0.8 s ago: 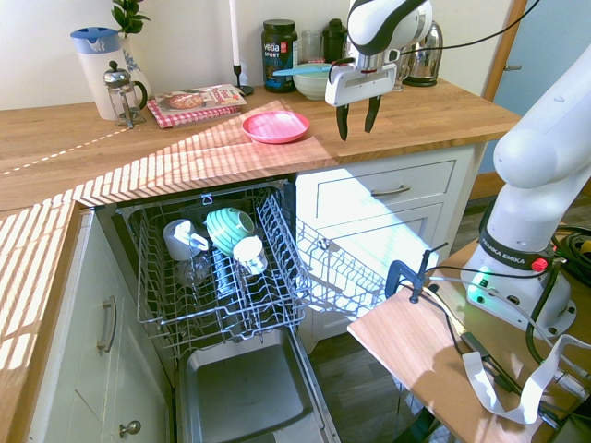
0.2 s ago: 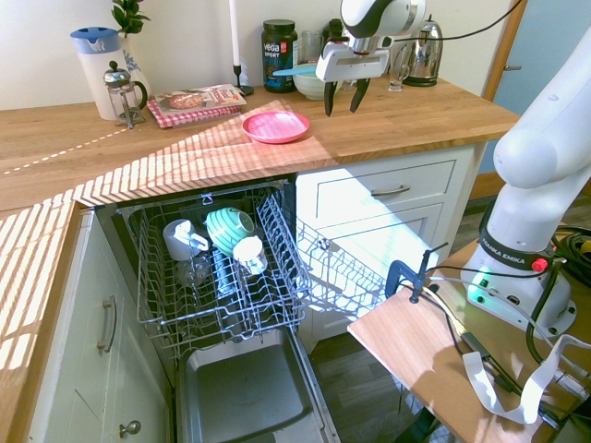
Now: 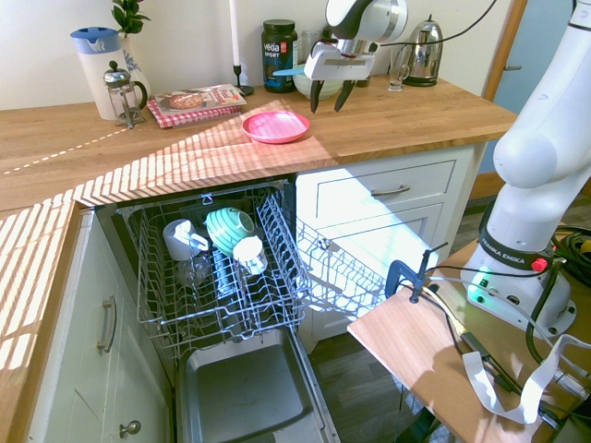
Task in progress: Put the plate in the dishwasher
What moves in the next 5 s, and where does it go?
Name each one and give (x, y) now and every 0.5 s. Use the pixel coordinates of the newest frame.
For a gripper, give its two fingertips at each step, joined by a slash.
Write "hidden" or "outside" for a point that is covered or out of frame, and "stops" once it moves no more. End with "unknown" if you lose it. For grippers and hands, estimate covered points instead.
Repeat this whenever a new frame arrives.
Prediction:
pink plate: (275, 126) (275, 127) (272, 128) (270, 128) (270, 125) (253, 100) (212, 84) (199, 182) (187, 235) (182, 262) (184, 276)
robot gripper: (313, 113)/(336, 112) (287, 125)/(308, 125) (285, 125)/(303, 124) (287, 126)/(299, 123) (291, 119)/(296, 116) (271, 84)/(275, 81) (222, 60)/(225, 56) (193, 157)/(195, 152) (175, 212)/(178, 208) (168, 240)/(170, 236) (166, 253)/(169, 249)

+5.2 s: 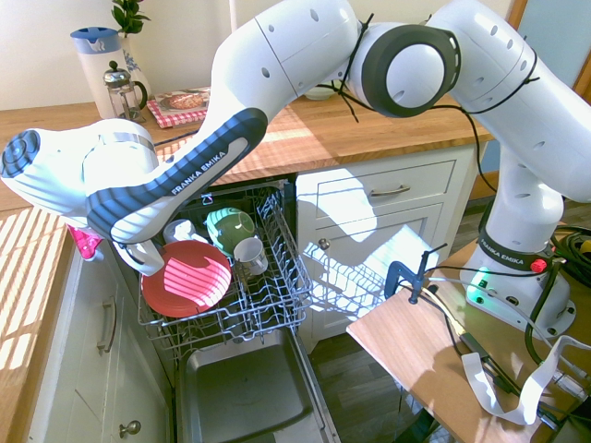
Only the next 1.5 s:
pink plate: (186, 279) (186, 281) (192, 286) (207, 295)
robot gripper: (166, 257)/(169, 252) (169, 261)/(171, 255) (175, 269)/(178, 256) (178, 274)/(181, 256)

